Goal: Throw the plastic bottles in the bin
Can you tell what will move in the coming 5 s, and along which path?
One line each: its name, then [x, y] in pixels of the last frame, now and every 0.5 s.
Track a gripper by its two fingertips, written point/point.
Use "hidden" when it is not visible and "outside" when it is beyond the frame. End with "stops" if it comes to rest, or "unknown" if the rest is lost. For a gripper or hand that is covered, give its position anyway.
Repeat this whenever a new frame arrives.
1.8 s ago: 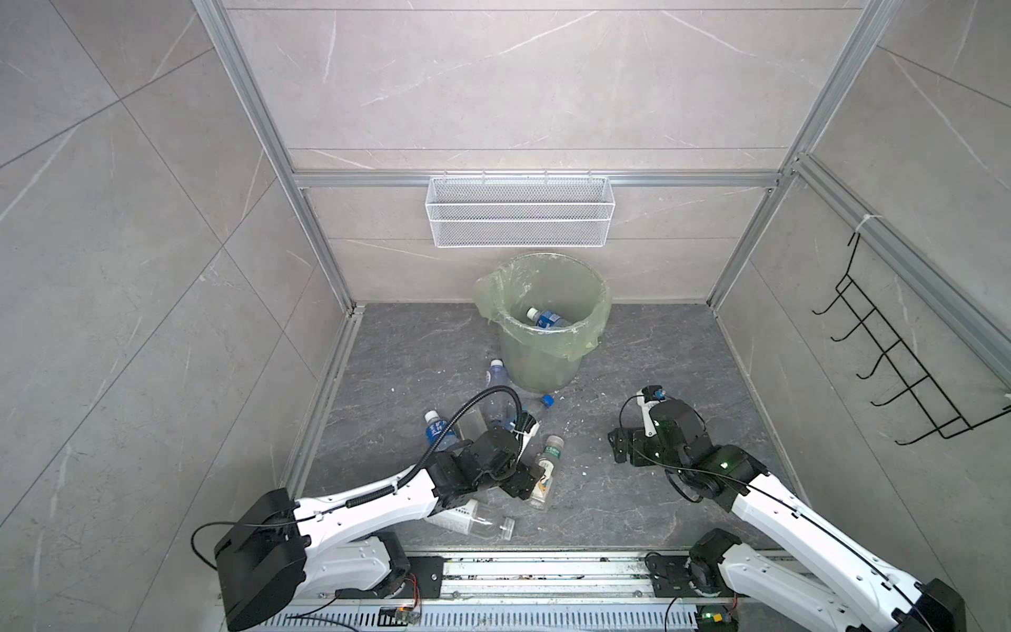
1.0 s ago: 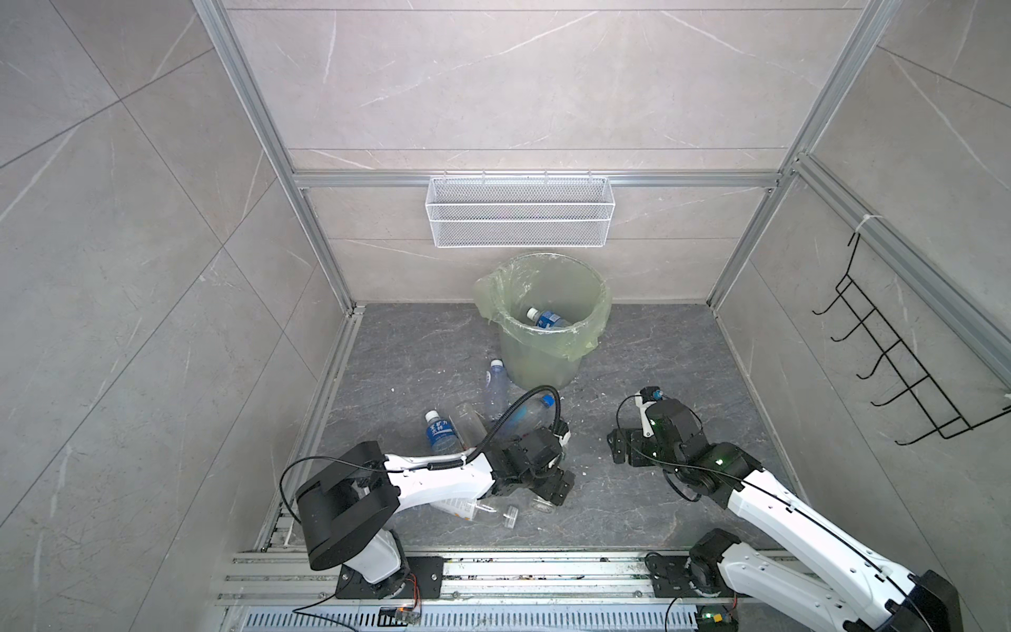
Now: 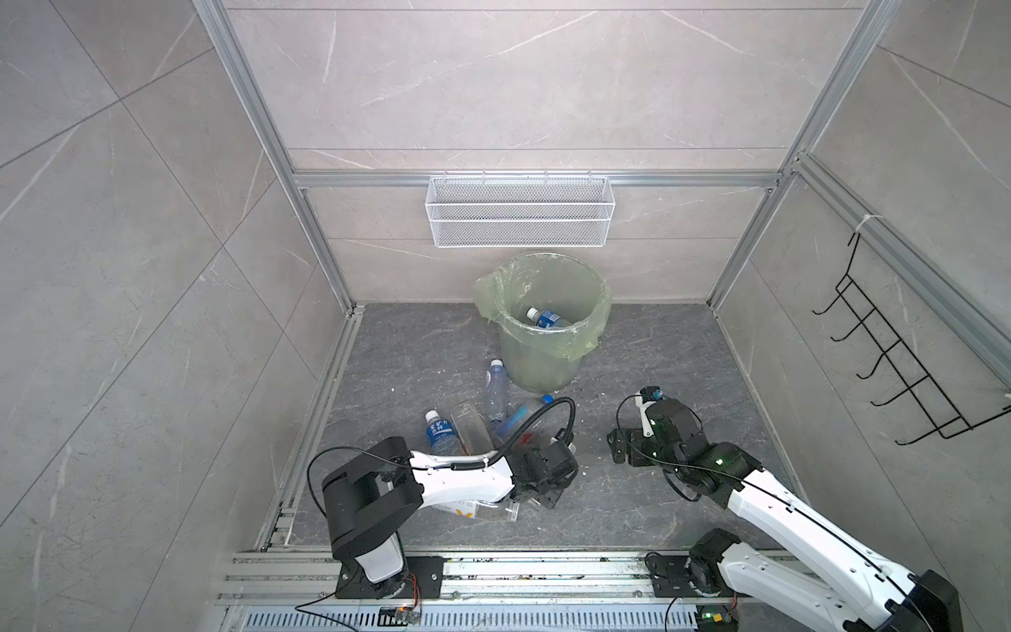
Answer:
clear bottle with green band and beige label: [547, 469] [535, 451] [510, 407] [506, 305] [533, 314] [561, 324] stops
robot's left gripper: [541, 473]/[559, 486] [526, 454]/[544, 467] [492, 426]/[514, 438] [494, 309]/[518, 317] [508, 255]/[547, 262] [473, 295]/[515, 303] [466, 355]/[506, 364] [456, 401]/[496, 411] [469, 418]/[504, 429] [491, 417]/[524, 430] [510, 405]/[539, 421]

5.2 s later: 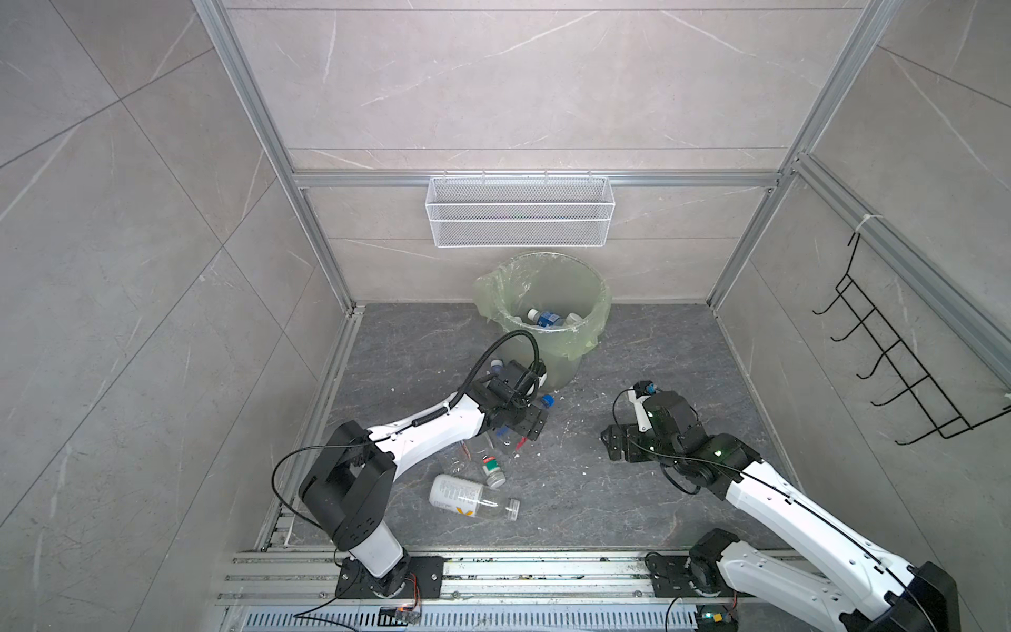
clear bottle with blue cap: [525, 422] [525, 422] [525, 423] [525, 425] [525, 430] [520, 418] [498, 405] [474, 391] [530, 287] [552, 300] [559, 310]
robot's left gripper: [515, 403]/[543, 421] [515, 410]/[542, 428] [517, 415]/[540, 432] [519, 419]/[537, 431] [519, 424]/[535, 436] [511, 416]/[529, 429] [487, 397]/[507, 409] [462, 391]/[485, 402] [509, 294]/[534, 305] [505, 269]/[545, 282] [466, 312]/[509, 325]

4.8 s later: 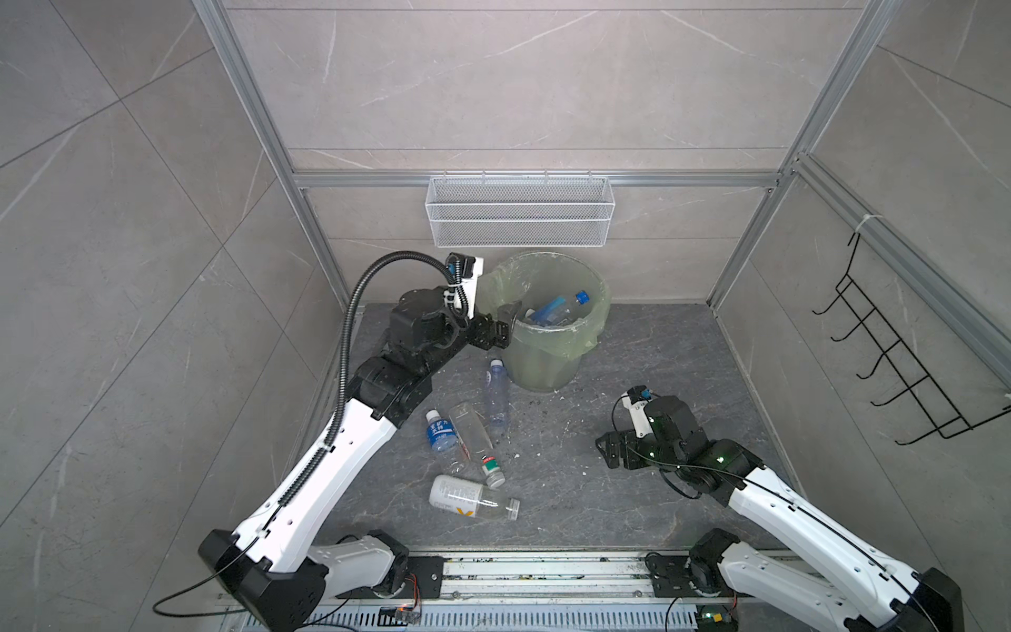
bottle with white and yellow label: [471, 498] [471, 498] [471, 498] [471, 498] [471, 498] [471, 499] [471, 502] [472, 504] [489, 488] [530, 449] [568, 382]
robot's left gripper: [473, 288]/[517, 303] [460, 354]/[501, 363] [437, 376]/[474, 373] [420, 383]/[454, 373] [420, 387]/[453, 376] [422, 388]/[453, 376] [424, 388]/[453, 375] [423, 389]/[453, 376] [425, 389]/[454, 377] [437, 389]/[466, 381] [454, 393]/[486, 392]
robot's right gripper: [597, 444]/[633, 437] [558, 465]/[591, 439] [514, 489]/[541, 449] [482, 493]/[506, 453] [464, 505]/[485, 464] [455, 514]/[474, 471] [459, 520]/[475, 479] [463, 517]/[473, 487] [482, 505]/[495, 475] [529, 468]/[548, 445] [573, 440]/[598, 425]

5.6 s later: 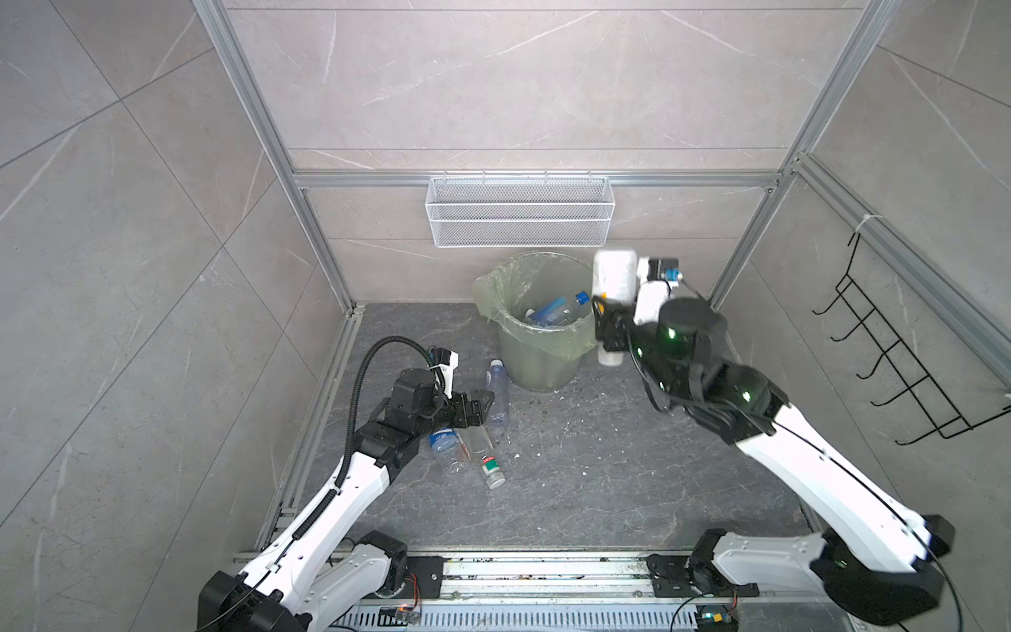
bottle with white and yellow label: [613, 302] [529, 316] stops
purple-tinted bottle with white cap: [498, 395] [498, 395] [498, 395] [498, 395] [498, 395] [498, 395] [498, 395] [496, 396] [497, 398] [511, 406] [539, 418]
robot's left gripper: [460, 394]/[492, 396] [460, 398]/[493, 400] [453, 396]/[488, 397] [444, 405]/[480, 404] [434, 420]/[470, 415] [422, 433]/[458, 424] stops
robot's right gripper: [594, 298]/[626, 297] [559, 248]/[603, 252] [588, 296]/[631, 295] [564, 361]/[602, 352] [524, 396]/[560, 382] [492, 408]/[524, 393] [473, 396]/[504, 384] [482, 392]/[508, 384] [483, 399]/[508, 391] [499, 408]/[516, 402] [527, 426]/[545, 418]

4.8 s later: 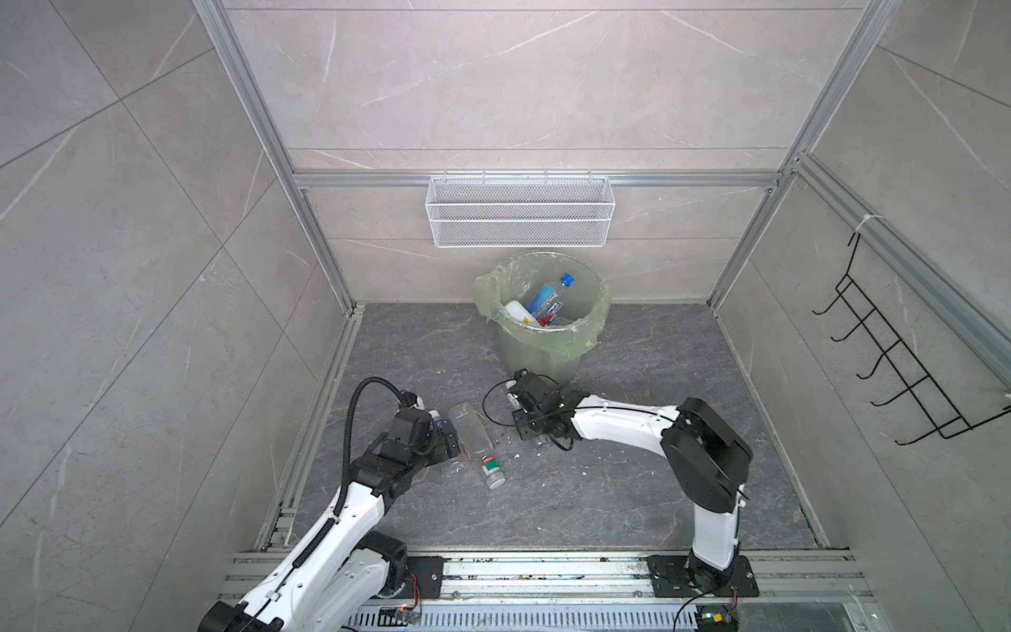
purple-tinted bottle with white cap: [528, 416] [562, 421] [585, 401] [592, 346] [566, 264] [559, 312] stops
robot's right gripper: [517, 423]/[535, 415] [554, 435]/[572, 427] [577, 427]/[596, 418] [579, 358]/[601, 351] [537, 235]/[579, 234] [561, 273]/[604, 269] [564, 319]/[604, 313] [532, 377]/[568, 362] [508, 406]/[542, 389] [488, 428]/[520, 410] [466, 434]/[497, 415]

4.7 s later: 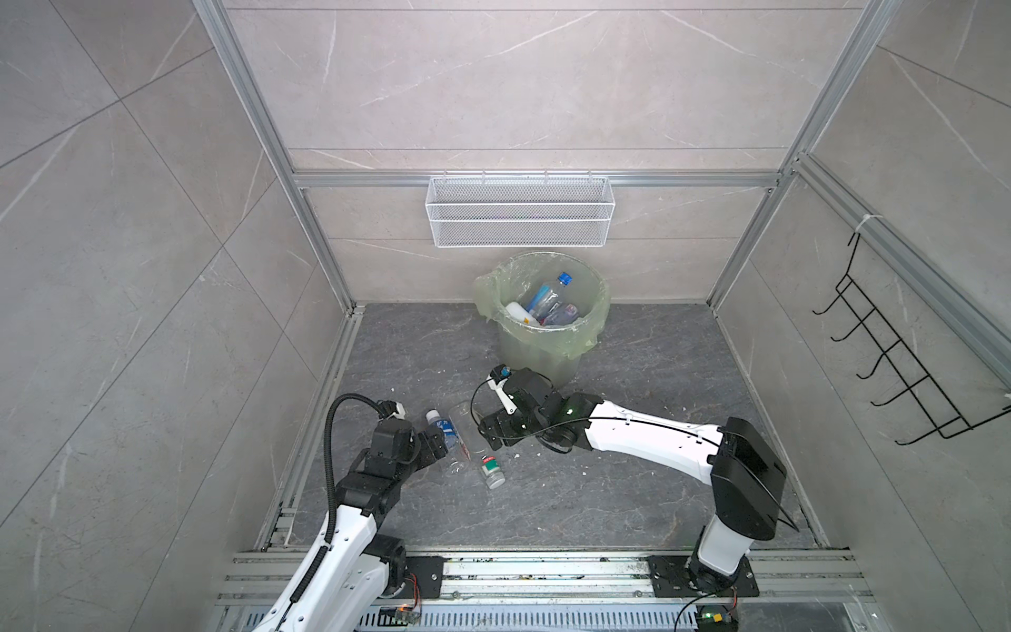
clear bottle with green and red band: [479, 444] [479, 444] [479, 444] [479, 444] [479, 445] [483, 444] [488, 442] [496, 441] [524, 447] [558, 447] [592, 441]
robot's right gripper: [480, 430]/[511, 411] [460, 435]/[491, 415] [455, 438]/[486, 419] [459, 438]/[487, 419] [463, 433]/[490, 415] [467, 440]/[491, 423] [473, 439]/[496, 421] [482, 443]/[503, 426] [504, 448]/[525, 432] [543, 447]/[566, 433] [572, 434]/[596, 424]

